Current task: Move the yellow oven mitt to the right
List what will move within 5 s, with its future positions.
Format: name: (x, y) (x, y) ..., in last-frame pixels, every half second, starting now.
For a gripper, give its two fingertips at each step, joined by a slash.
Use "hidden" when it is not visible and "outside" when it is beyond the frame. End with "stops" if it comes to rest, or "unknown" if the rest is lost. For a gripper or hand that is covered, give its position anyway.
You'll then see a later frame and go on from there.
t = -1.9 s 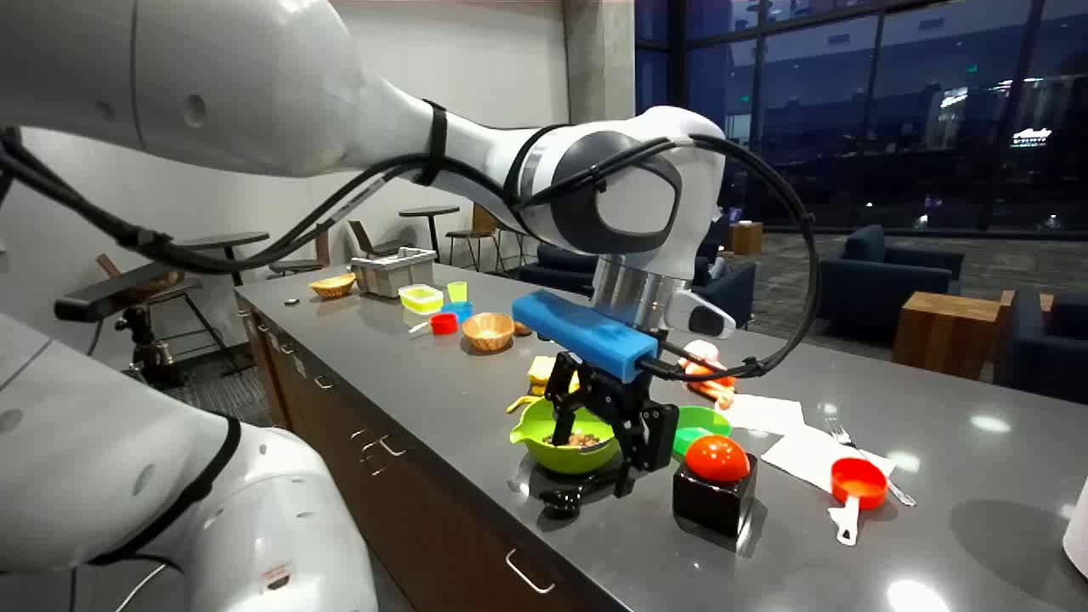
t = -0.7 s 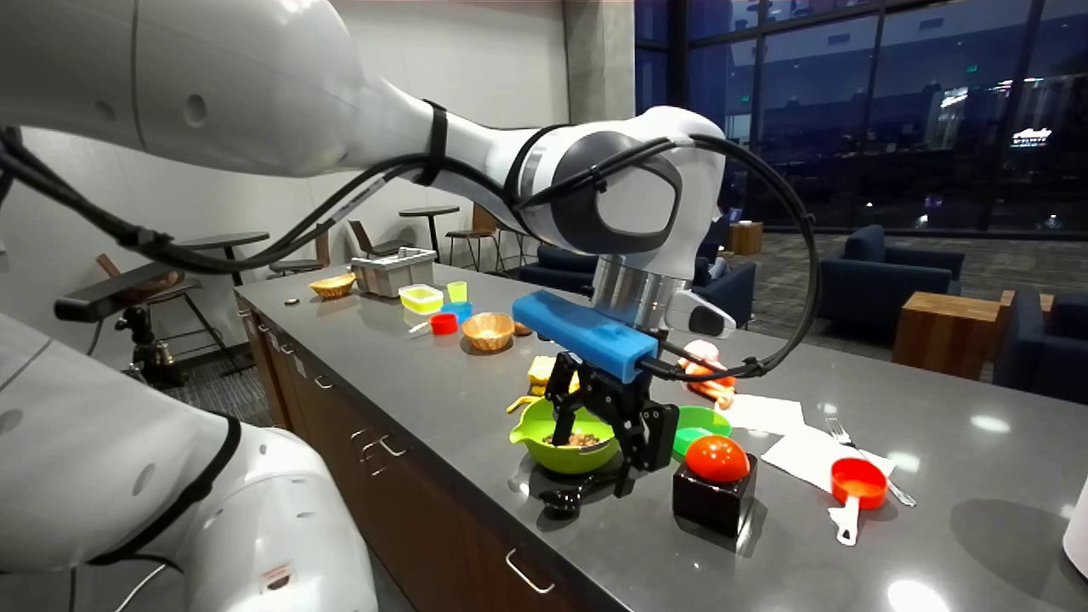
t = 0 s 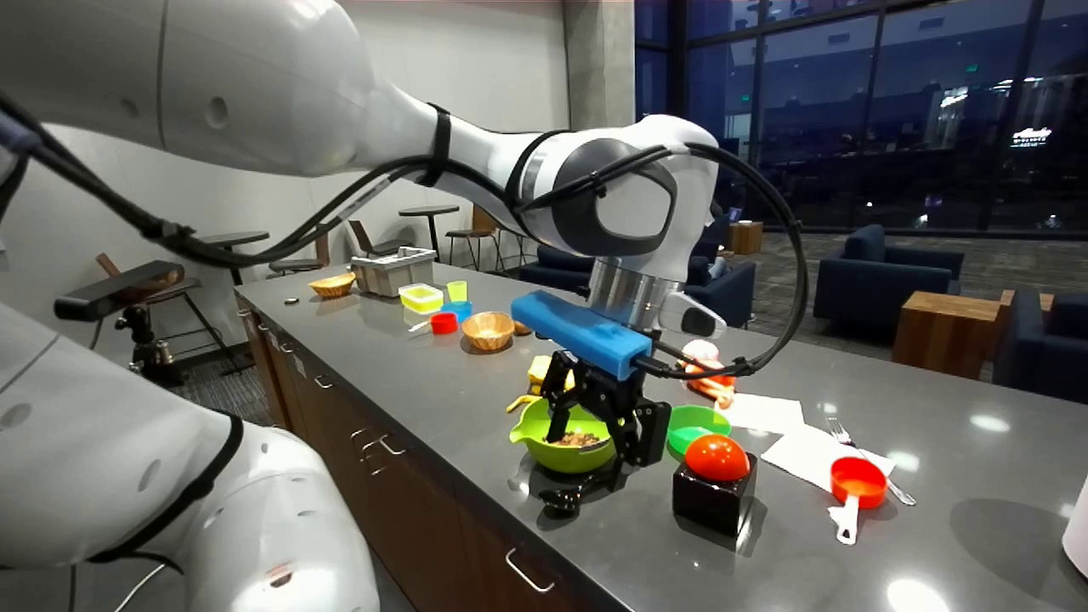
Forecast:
gripper: (615, 489)/(558, 445) (582, 462)/(535, 427) (589, 406)/(544, 385) (580, 356)/(539, 349) (579, 350)/(538, 344) (582, 351)/(541, 345) (592, 333)/(553, 329) (586, 352)/(550, 345) (582, 368)/(547, 358) (576, 382)/(542, 369) (571, 386)/(546, 376)

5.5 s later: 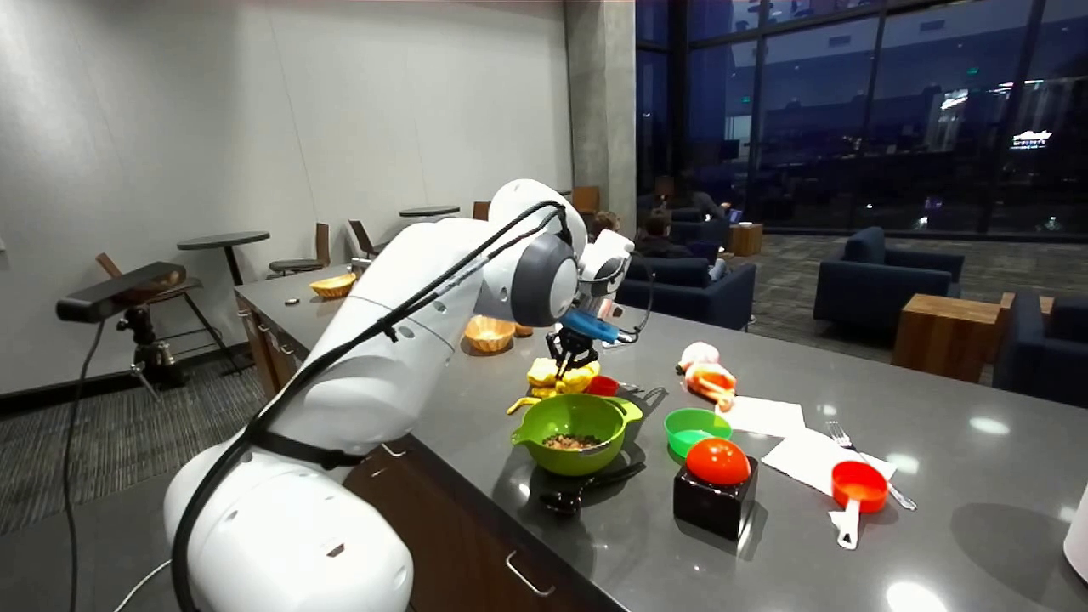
yellow knitted oven mitt: (559, 377) (559, 377) (559, 377) (559, 377) (559, 377) (561, 379) (564, 378) (568, 363) (571, 347) (575, 329) (589, 293)
gripper: (560, 377)/(557, 376) (561, 375)/(556, 372) (569, 379)/(546, 369) (571, 386)/(539, 370) (571, 393)/(538, 377) (573, 394)/(539, 382) (568, 390)/(551, 385) (565, 379)/(561, 378) (571, 340)/(567, 339) (573, 289)/(570, 289) (587, 246)/(584, 246)

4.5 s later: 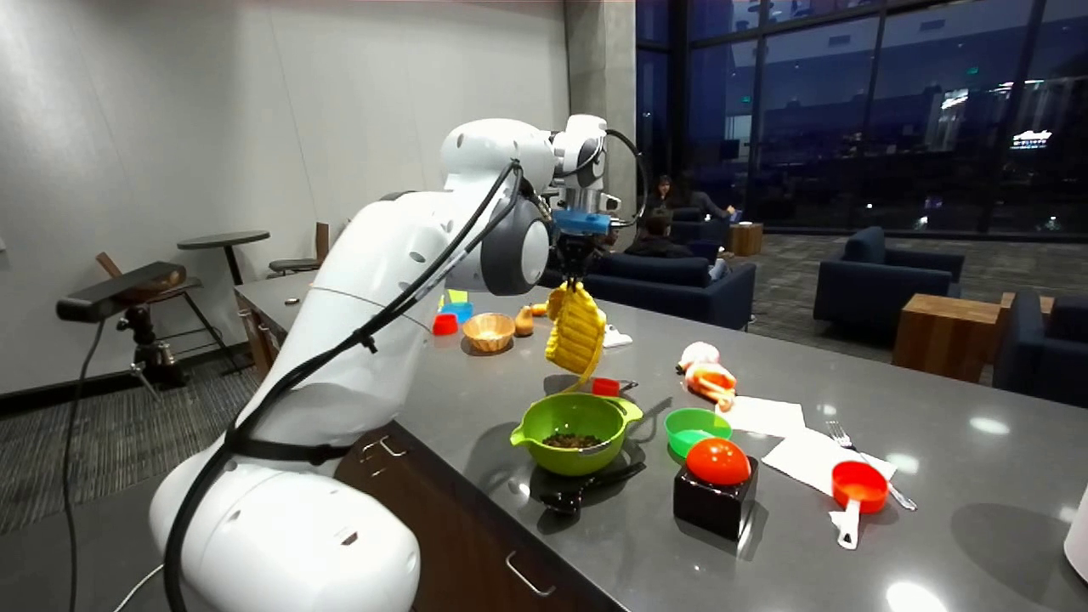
yellow knitted oven mitt: (575, 332) (588, 295) (614, 276) (658, 296) (655, 347) (632, 404) (624, 450) (618, 475) (607, 486) stops
gripper: (573, 292)/(569, 291) (586, 249)/(583, 249) (614, 210)/(611, 211) (659, 230)/(656, 231) (659, 275)/(656, 276) (638, 320)/(635, 321) (628, 377)/(625, 377) (623, 403)/(620, 402) (605, 419)/(602, 417) (600, 417)/(597, 416) (611, 400)/(594, 395)

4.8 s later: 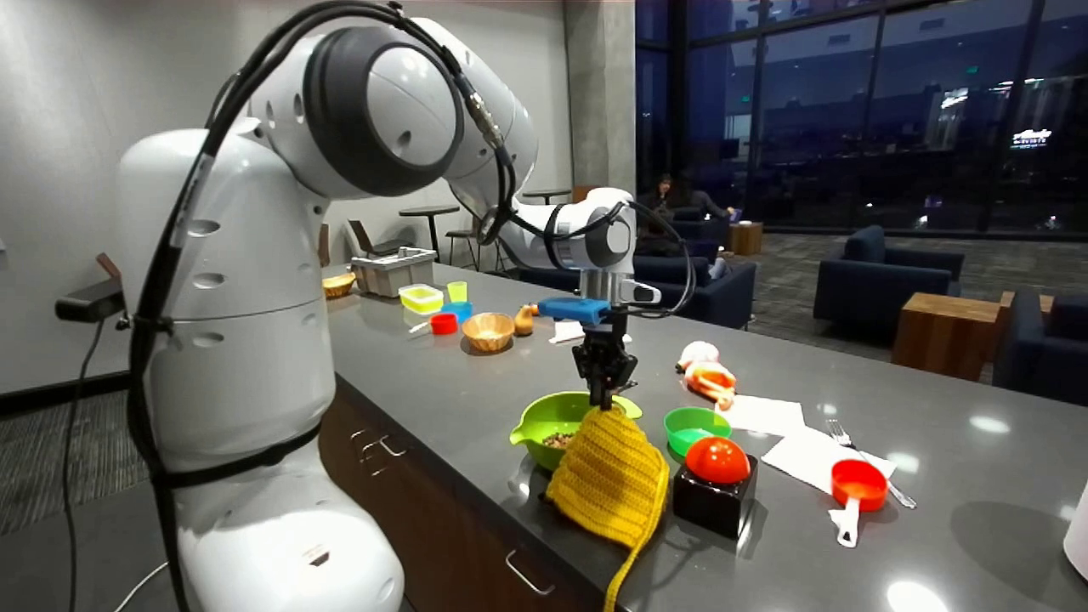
gripper: (606, 409)/(596, 405) (615, 388)/(587, 380) (598, 376)/(570, 365) (607, 401)/(583, 384) (608, 401)/(583, 383) (631, 432)/(608, 410) (639, 487)/(624, 454) (609, 519)/(602, 478) (607, 545)/(600, 500) (605, 565)/(598, 525) (607, 546)/(604, 533)

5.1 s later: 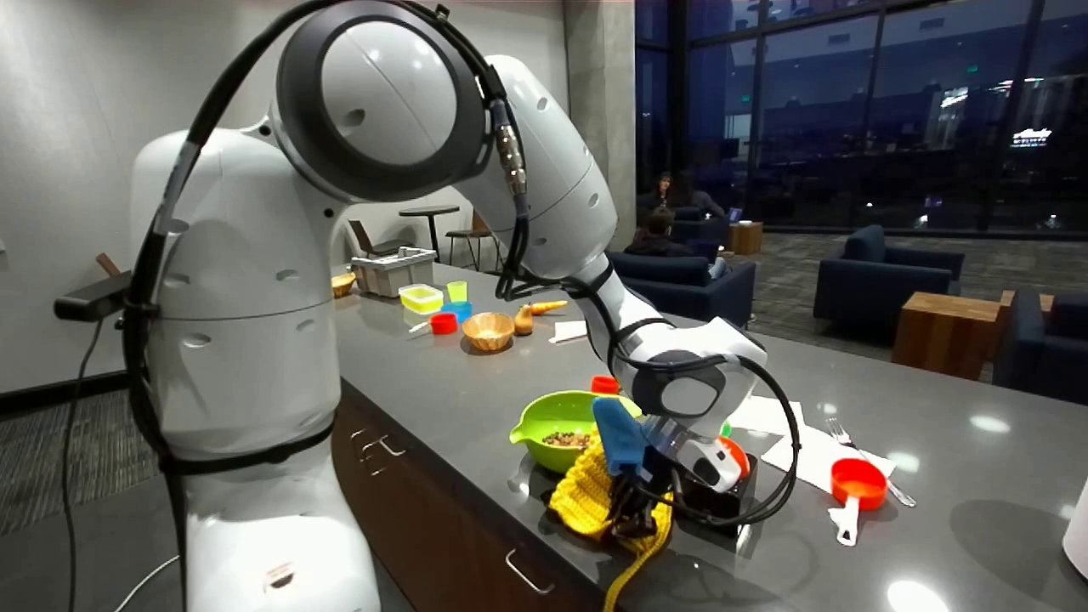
yellow knitted oven mitt: (612, 493) (621, 499) (631, 491) (632, 460) (627, 439) (623, 436) (619, 456) (656, 502) (686, 545) (700, 562) (711, 567)
gripper: (607, 543)/(605, 534) (629, 525)/(629, 523) (640, 466)/(639, 464) (634, 418)/(633, 416) (625, 379)/(623, 378) (620, 368)/(619, 367) (618, 386)/(617, 385) (658, 437)/(656, 436) (709, 498)/(706, 496) (729, 524)/(726, 522) (768, 534)/(765, 532)

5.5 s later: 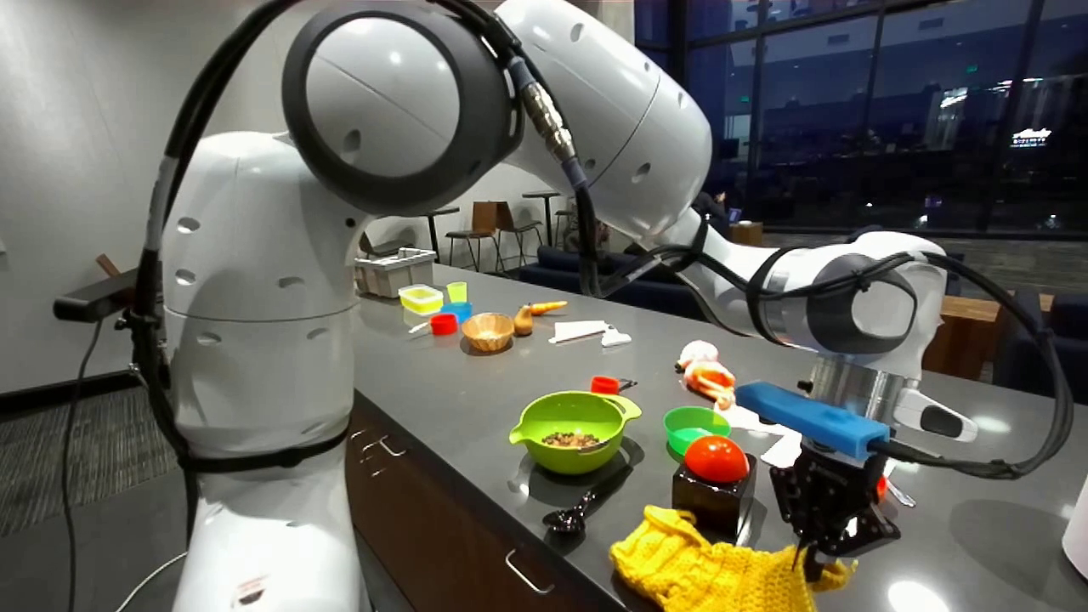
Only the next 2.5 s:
gripper: (809, 578)/(805, 575) outside/(775, 590) (807, 592)/(746, 544) (780, 473)/(716, 443) (702, 413)/(655, 386) (645, 379)/(605, 360)

